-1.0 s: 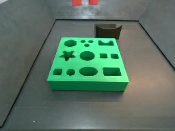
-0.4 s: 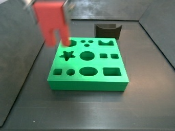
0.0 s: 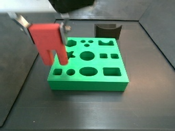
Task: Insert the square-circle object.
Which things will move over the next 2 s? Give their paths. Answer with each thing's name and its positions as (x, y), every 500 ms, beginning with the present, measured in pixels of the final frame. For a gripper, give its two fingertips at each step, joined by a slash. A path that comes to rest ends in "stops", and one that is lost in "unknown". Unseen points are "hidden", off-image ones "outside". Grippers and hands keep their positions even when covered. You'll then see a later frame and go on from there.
red square-circle peg: (49, 43) (57, 52) (59, 56) (61, 60) (62, 64)
robot gripper: (33, 44)/(65, 45) (42, 54)/(71, 54) (45, 57)/(73, 57) (47, 61)/(75, 61) (50, 65)/(76, 65)

